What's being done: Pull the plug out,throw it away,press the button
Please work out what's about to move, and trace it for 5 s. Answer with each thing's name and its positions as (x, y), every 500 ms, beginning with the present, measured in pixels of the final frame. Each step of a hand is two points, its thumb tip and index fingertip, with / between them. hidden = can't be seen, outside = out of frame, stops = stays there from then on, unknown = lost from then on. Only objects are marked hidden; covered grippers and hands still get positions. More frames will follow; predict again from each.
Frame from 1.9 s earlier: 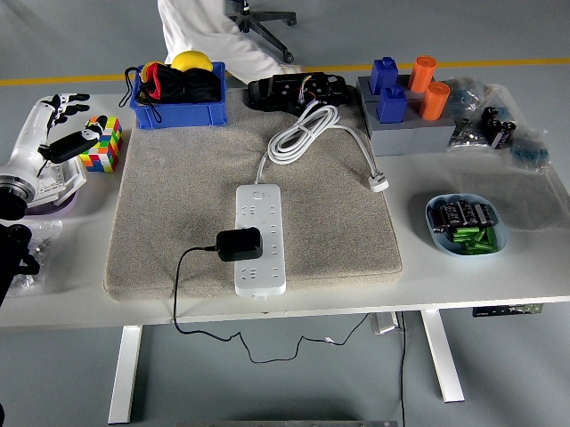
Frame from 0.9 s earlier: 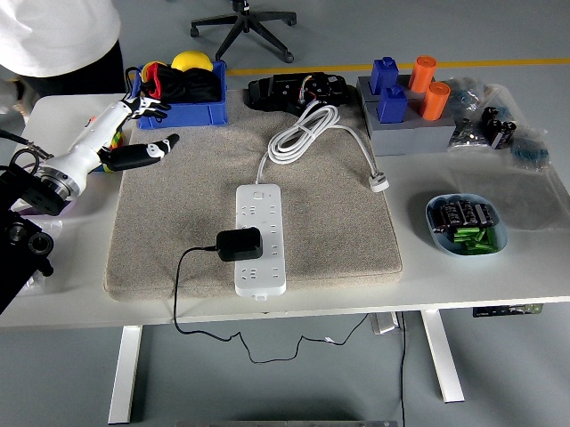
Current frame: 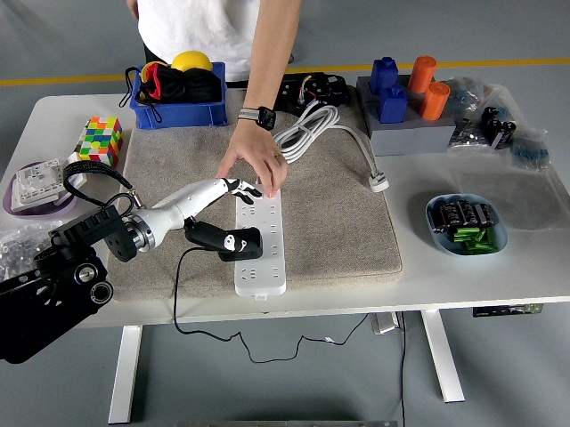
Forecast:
black power adapter plug: (239, 245) (239, 245) (239, 245) (240, 243) (242, 238) (229, 217) (208, 207) (196, 209) (190, 210) stops
white and black robot hand: (253, 246)/(261, 195) (256, 262)/(266, 212) (248, 259)/(262, 222) (250, 256)/(260, 225) (252, 250)/(259, 222) (239, 226)/(244, 201) (218, 215)/(222, 190) (205, 217)/(211, 185) (208, 214)/(216, 168) (239, 202)/(248, 156) (243, 189)/(256, 181)
human hand with wristwatch on the right: (220, 178)/(270, 196) (234, 188)/(284, 201) (234, 189)/(284, 203) (235, 189)/(284, 203) (235, 189)/(284, 204) (240, 183)/(286, 200) (249, 180)/(286, 197) (252, 181)/(284, 197) stops
human hand on the left: (142, 12)/(140, 20) (160, 9)/(158, 17) (159, 4)/(156, 11) (160, 4)/(157, 9) (160, 5)/(158, 11) (159, 10)/(156, 18) (156, 16)/(153, 24) (153, 19)/(151, 27) stops

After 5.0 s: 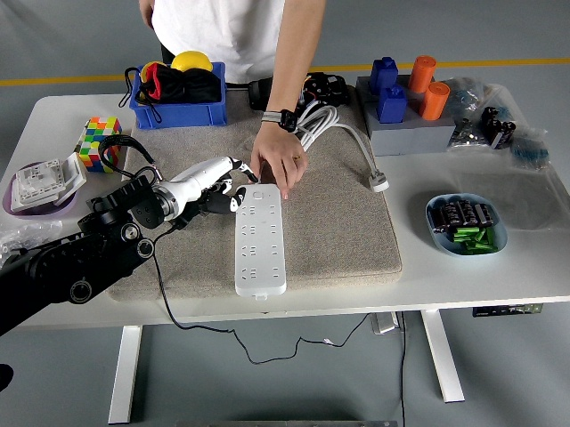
white and black robot hand: (243, 189)/(256, 181) (245, 205)/(258, 197) (247, 205)/(260, 197) (249, 204)/(261, 197) (239, 170)/(251, 161) (191, 157)/(193, 128) (153, 143)/(145, 107) (129, 133)/(115, 96) (119, 127)/(104, 92) (104, 123)/(87, 90) (102, 122)/(85, 89)
human hand with wristwatch on the right: (255, 181)/(286, 198) (253, 181)/(285, 198) (253, 181)/(285, 198) (254, 181)/(285, 198) (252, 181)/(285, 198) (252, 181)/(286, 198) (252, 181)/(285, 198) (252, 181)/(285, 197) (251, 181)/(286, 197) (254, 164)/(284, 178) (178, 24)/(195, 36)
human hand on the left: (152, 20)/(151, 28) (152, 20)/(151, 28) (153, 21)/(152, 29) (154, 21)/(153, 29) (155, 22)/(154, 30) (155, 22)/(154, 30) (155, 22)/(154, 30) (154, 22)/(153, 30) (145, 28)/(145, 37) (110, 59)/(106, 67) (66, 23)/(72, 28)

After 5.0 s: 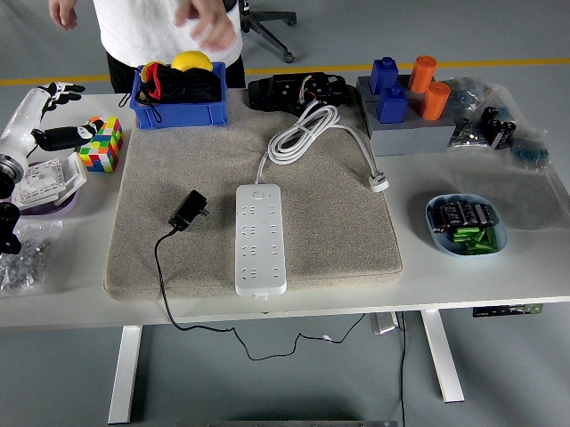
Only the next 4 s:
white and black robot hand: (102, 122)/(85, 89) (85, 108)/(68, 77) (85, 113)/(67, 79) (86, 116)/(69, 83) (88, 116)/(70, 85) (86, 106)/(68, 77) (84, 105)/(67, 78) stops

